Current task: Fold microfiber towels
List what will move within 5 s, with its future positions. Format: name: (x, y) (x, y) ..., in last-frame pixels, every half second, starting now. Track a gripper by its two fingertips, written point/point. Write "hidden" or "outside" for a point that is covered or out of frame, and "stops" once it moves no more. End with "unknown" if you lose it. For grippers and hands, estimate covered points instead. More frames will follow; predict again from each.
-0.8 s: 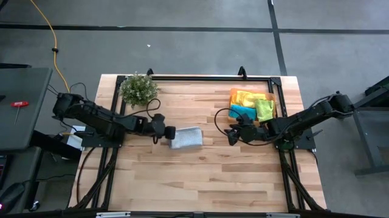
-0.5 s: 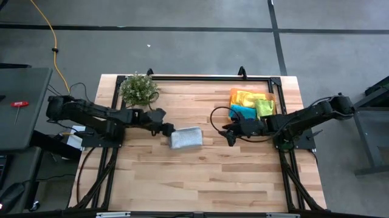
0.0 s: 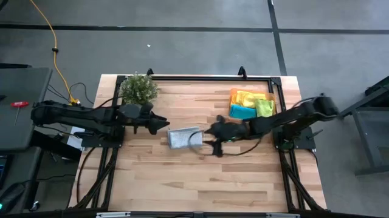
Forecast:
light gray folded microfiber towel: (185, 138) (185, 138) (185, 139) (191, 144) (199, 152) (209, 152) (224, 138) (238, 121) (248, 103) (253, 90) (250, 104)
robot's right gripper: (204, 141)/(206, 133) (188, 152)/(187, 144) (189, 152)/(189, 145) (198, 154)/(198, 154) (203, 160)/(203, 160) (209, 154)/(209, 154) (223, 134)/(223, 134) (245, 125)/(245, 125) (249, 98)/(249, 98) (253, 93)/(253, 93) (247, 111)/(247, 111)

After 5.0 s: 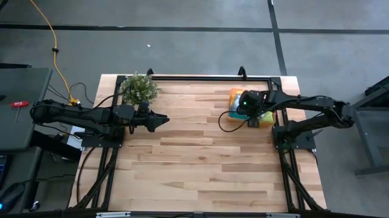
robot's left gripper: (167, 117)/(170, 120) (168, 118)/(170, 121) (168, 107)/(169, 113) (160, 119)/(160, 119) (156, 120)/(156, 120) stops
robot's right gripper: (247, 111)/(247, 111) (250, 114)/(252, 109) (236, 102)/(241, 96) (228, 107)/(228, 106) (232, 114)/(232, 114) (242, 125)/(242, 125) (245, 131)/(245, 131) stops

